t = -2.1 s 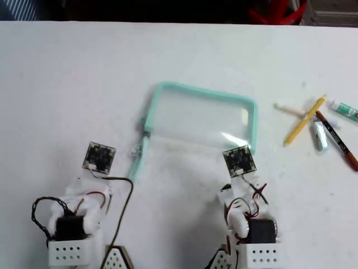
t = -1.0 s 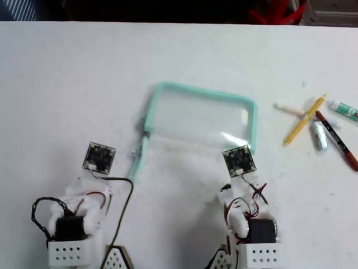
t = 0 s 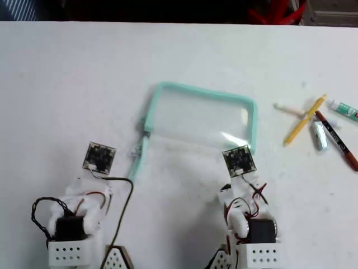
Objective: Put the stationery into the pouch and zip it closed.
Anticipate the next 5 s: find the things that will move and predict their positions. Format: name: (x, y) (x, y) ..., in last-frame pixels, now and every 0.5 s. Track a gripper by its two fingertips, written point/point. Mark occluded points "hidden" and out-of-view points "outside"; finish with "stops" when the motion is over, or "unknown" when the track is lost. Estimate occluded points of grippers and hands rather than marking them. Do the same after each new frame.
left gripper: (99, 184)/(106, 186) (99, 184)/(106, 186) (99, 184)/(106, 186) (99, 184)/(106, 186) (105, 184)/(112, 186) (104, 170)/(111, 172) (104, 169)/(111, 171) (105, 170)/(111, 173) stops

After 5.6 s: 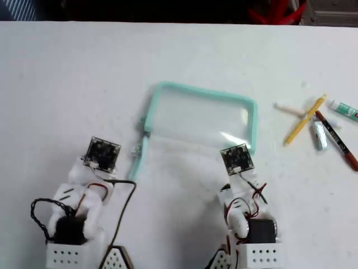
clear pouch with teal trim: (202, 118) (202, 118) (202, 118) (202, 118) (202, 118) (202, 118) (202, 116) (204, 113) (208, 100) (208, 109) (216, 124)
left gripper: (101, 158)/(111, 161) (95, 152)/(118, 155) (90, 148)/(105, 147) (88, 149)/(104, 148) (81, 150)/(98, 149) (79, 150)/(96, 149) (79, 149)/(95, 147) (88, 147)/(106, 148) (128, 134)/(156, 147) (149, 112)/(178, 123) (167, 106)/(185, 113)
right gripper: (232, 173)/(239, 171) (227, 170)/(234, 167) (208, 161)/(219, 152) (176, 160)/(188, 145) (159, 148)/(168, 132) (164, 135)/(171, 113) (166, 126)/(171, 106) (170, 110)/(178, 100) (177, 97)/(190, 88) (180, 106)/(193, 98) (185, 112)/(198, 102)

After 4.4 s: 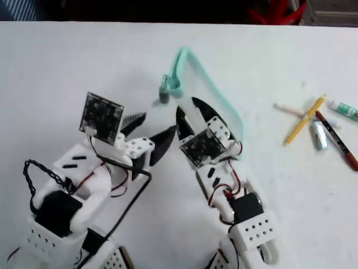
clear pouch with teal trim: (207, 106) (214, 121) (221, 135) (227, 147) (233, 145) (228, 139) (225, 147) (230, 147) (225, 146) (210, 149) (177, 124)
left gripper: (146, 113)/(176, 126) (163, 107)/(184, 115) (180, 101)/(191, 105) (194, 96)/(197, 96) (186, 106)/(203, 103) (205, 132)/(215, 108) (193, 129)/(204, 105) (200, 124)/(214, 104) (191, 118)/(200, 102) (185, 114)/(191, 104) (161, 89)/(173, 89)
right gripper: (178, 105)/(192, 97) (184, 111)/(197, 102) (190, 116)/(202, 106) (195, 120)/(206, 110) (200, 114)/(215, 106) (197, 114)/(212, 105) (185, 124)/(201, 115) (188, 124)/(207, 114) (180, 128)/(195, 117) (177, 131)/(197, 109) (220, 110)/(250, 100)

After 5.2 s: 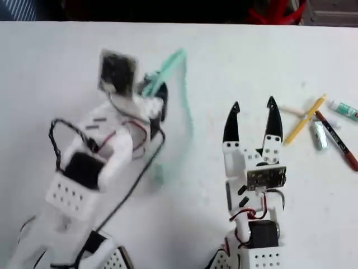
clear pouch with teal trim: (164, 115) (173, 130) (177, 138) (180, 142) (183, 146) (182, 144) (180, 141) (185, 136) (191, 132) (189, 130) (185, 130)
left gripper: (151, 78)/(165, 83) (157, 104)/(181, 112) (160, 119)/(188, 130) (162, 126)/(188, 138) (163, 129)/(186, 142) (163, 127)/(180, 138) (163, 127)/(177, 136) (166, 128)/(180, 136) (169, 129)/(183, 135) (169, 129)/(183, 132) (168, 128)/(182, 132)
right gripper: (237, 101)/(272, 96) (233, 109)/(271, 101) (209, 113)/(244, 96) (175, 109)/(207, 91) (152, 109)/(182, 94) (158, 127)/(178, 112) (156, 128)/(168, 119) (166, 118)/(176, 112) (178, 108)/(188, 101) (189, 97)/(198, 91) (191, 95)/(208, 87)

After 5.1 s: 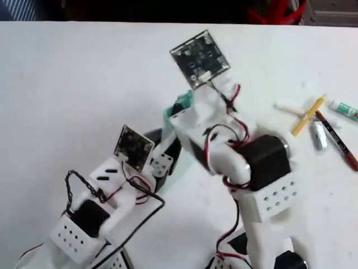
clear pouch with teal trim: (186, 131) (185, 128) (185, 131) (181, 137) (184, 140) (186, 142) (188, 140) (190, 141) (192, 143) (189, 141) (185, 138)
left gripper: (168, 128)/(182, 133) (167, 126)/(180, 132) (166, 130)/(183, 136) (159, 131)/(184, 144) (159, 137)/(181, 146) (160, 142)/(179, 147) (160, 142)/(180, 148) (161, 143)/(183, 150) (162, 145)/(188, 156) (160, 145)/(187, 156) (156, 141)/(183, 149)
right gripper: (176, 104)/(197, 92) (169, 100)/(186, 92) (174, 100)/(183, 95) (169, 113)/(178, 107) (172, 110)/(180, 104) (178, 105)/(187, 100) (198, 93)/(206, 89) (227, 89)/(243, 85) (293, 96)/(315, 89) (331, 102)/(349, 96) (316, 96)/(337, 97)

